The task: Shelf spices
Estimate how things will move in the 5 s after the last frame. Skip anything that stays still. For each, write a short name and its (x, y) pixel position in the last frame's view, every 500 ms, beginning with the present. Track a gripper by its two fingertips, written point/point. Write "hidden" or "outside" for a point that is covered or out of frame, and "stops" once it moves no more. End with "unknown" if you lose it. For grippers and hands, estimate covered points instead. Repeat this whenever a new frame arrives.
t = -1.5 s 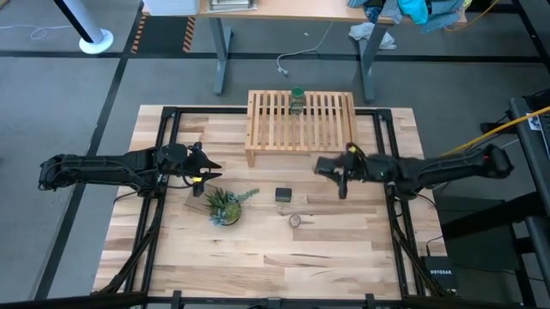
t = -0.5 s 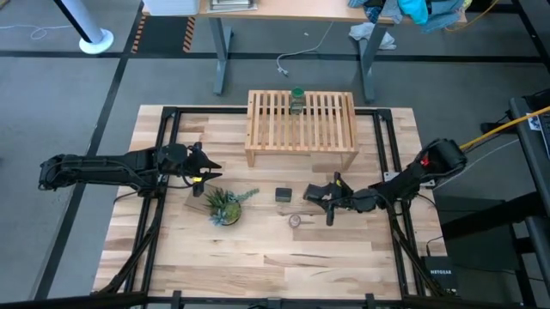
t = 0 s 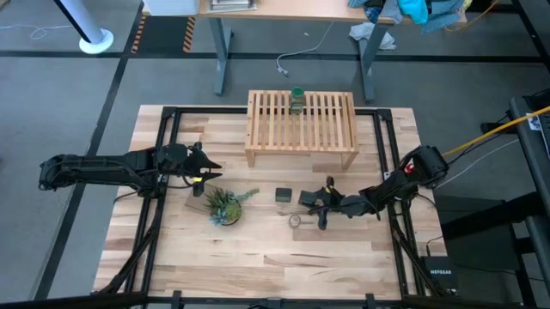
robot's right gripper: (302, 201)/(303, 195) (300, 202)/(302, 196) (298, 204)/(301, 196) (296, 206)/(300, 193) (301, 201)/(305, 188) (305, 196)/(308, 182) (312, 161)/(320, 148) (307, 128)/(316, 114) (311, 111)/(319, 93) (309, 109)/(316, 91) (302, 107)/(308, 90)

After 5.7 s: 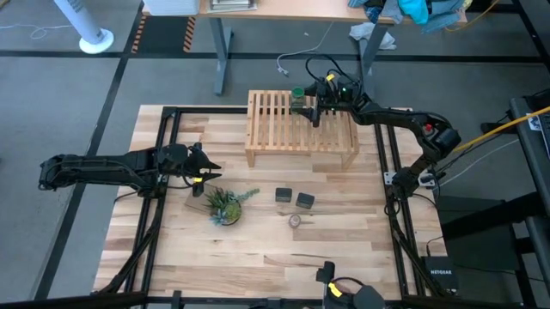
green-lidded spice jar: (297, 100) (295, 102) (301, 106) (312, 118) (329, 146) (338, 172) (336, 184) (330, 190) (327, 193) (325, 195) (324, 197)
robot's right gripper: (293, 108)/(297, 92) (292, 106)/(294, 98) (292, 108)/(294, 99) (310, 122)/(312, 113) (331, 150)/(333, 140) (335, 176)/(336, 168) (333, 188)/(335, 179) (327, 194)/(330, 185) (321, 197)/(325, 189) stops

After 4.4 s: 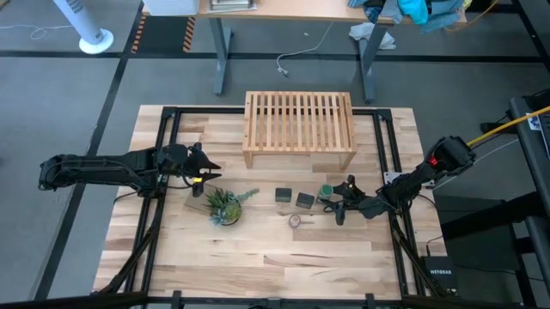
robot's left gripper: (221, 168)/(222, 174) (221, 168)/(222, 175) (221, 168)/(222, 175) (221, 168)/(222, 174) (221, 168)/(222, 174) (221, 168)/(222, 175) (221, 168)/(222, 174) (221, 168)/(222, 175) (229, 154)/(230, 160) (241, 171)/(242, 177) (258, 186)/(258, 192)
robot's right gripper: (320, 199)/(324, 189) (320, 200)/(323, 190) (321, 202)/(324, 192) (321, 204)/(324, 194) (321, 210)/(323, 193) (320, 205)/(322, 188) (330, 192)/(333, 175) (344, 184)/(346, 167) (344, 181)/(346, 162) (346, 176)/(349, 157) (345, 177)/(348, 158)

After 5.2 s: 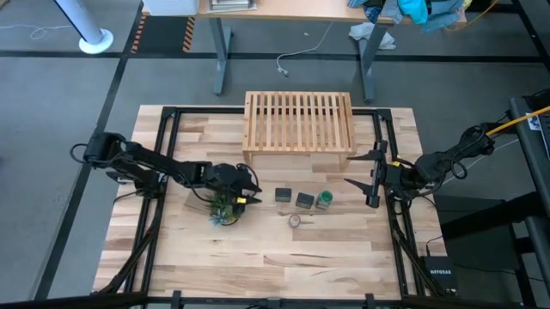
black spice tin: (284, 195) (284, 195) (284, 195) (284, 195) (284, 195) (284, 196) (287, 189) (301, 156) (315, 134) (324, 127) (327, 129)
robot's left gripper: (262, 192)/(262, 201) (269, 187)/(270, 199) (276, 188)/(277, 200) (281, 189)/(282, 201) (286, 192)/(286, 201) (286, 194)/(286, 199) (287, 186)/(287, 192) (299, 151)/(299, 158) (310, 125)/(310, 132) (329, 119)/(328, 125) (330, 122)/(329, 128)

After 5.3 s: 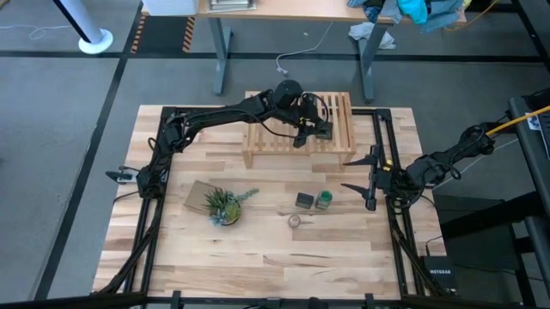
robot's left gripper: (326, 126)/(325, 132) (330, 120)/(330, 129) (333, 120)/(333, 131) (333, 113)/(333, 123) (327, 110)/(326, 120) (280, 158)/(277, 168) (272, 191)/(270, 200) (287, 188)/(286, 197) (296, 194)/(295, 203) (302, 195)/(300, 204) (302, 193)/(301, 202)
robot's right gripper: (342, 183)/(344, 165) (342, 183)/(344, 165) (342, 183)/(344, 165) (342, 183)/(343, 165) (342, 184)/(343, 166) (353, 177)/(354, 159) (362, 186)/(360, 169) stops

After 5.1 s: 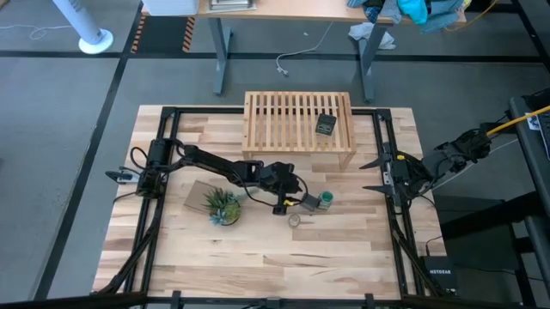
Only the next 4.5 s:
black spice tin: (310, 203) (311, 203) (311, 203) (311, 203) (311, 204) (312, 204) (313, 202) (313, 185) (310, 147) (310, 135)
robot's left gripper: (302, 191)/(301, 200) (303, 196)/(301, 205) (303, 192)/(302, 203) (308, 193)/(306, 204) (309, 196)/(306, 207) (310, 199)/(308, 207) (310, 201)/(308, 207) (311, 183)/(310, 190) (307, 137)/(307, 144) (307, 130)/(307, 137)

